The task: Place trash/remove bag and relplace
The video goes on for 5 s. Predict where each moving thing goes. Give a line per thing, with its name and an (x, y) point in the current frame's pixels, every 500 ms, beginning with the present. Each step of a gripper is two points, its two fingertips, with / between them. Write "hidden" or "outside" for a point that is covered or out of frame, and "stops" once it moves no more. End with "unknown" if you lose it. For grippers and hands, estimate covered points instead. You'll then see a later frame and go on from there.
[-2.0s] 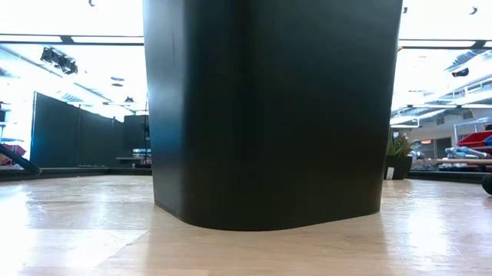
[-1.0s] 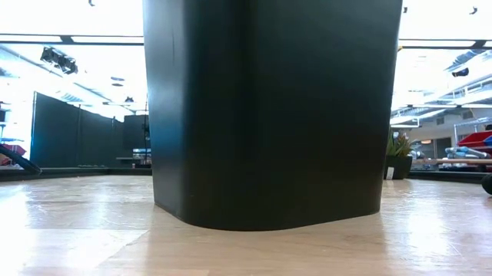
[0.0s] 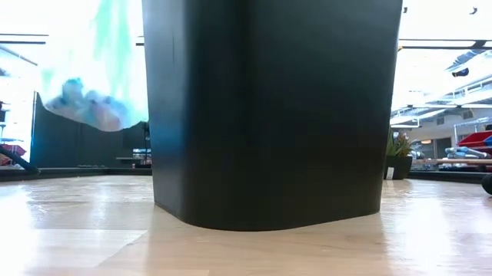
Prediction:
filled light blue trash bag: (98, 65) (115, 103) (116, 109) (113, 106) (102, 105) (88, 111) (79, 124) (75, 138) (77, 130) (77, 131) (82, 129)
left gripper: outside outside outside outside outside (80, 25)/(85, 25) (69, 68)/(74, 68) (68, 107)/(74, 106) (91, 86)/(96, 84) (94, 81)/(99, 80) (100, 68)/(105, 66)
right gripper: outside outside outside outside outside (103, 25)/(117, 25) (94, 65)/(124, 68) (78, 107)/(110, 113) (106, 91)/(138, 81) (132, 94)/(158, 90) (135, 76)/(160, 74)

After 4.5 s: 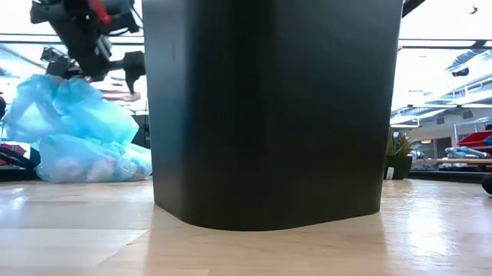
filled light blue trash bag: (77, 131) (82, 129) (87, 127) (91, 126) (91, 130) (91, 133) (91, 138) (92, 142) stops
left gripper: (94, 81)/(99, 80) (100, 68)/(105, 66) (106, 54)/(110, 53) (110, 43)/(116, 41) (107, 42)/(122, 36) (104, 42)/(129, 31) (122, 52)/(147, 42) (146, 65)/(168, 56) (161, 48)/(182, 40) outside outside
right gripper: (132, 94)/(158, 90) (135, 76)/(160, 74) (138, 58)/(163, 58) (141, 44)/(165, 44) outside outside outside outside outside outside outside

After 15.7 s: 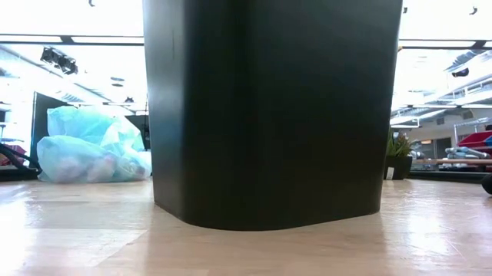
grayish white bin liner: hidden hidden hidden hidden hidden hidden hidden (414, 4) (417, 9) (420, 14) (420, 13)

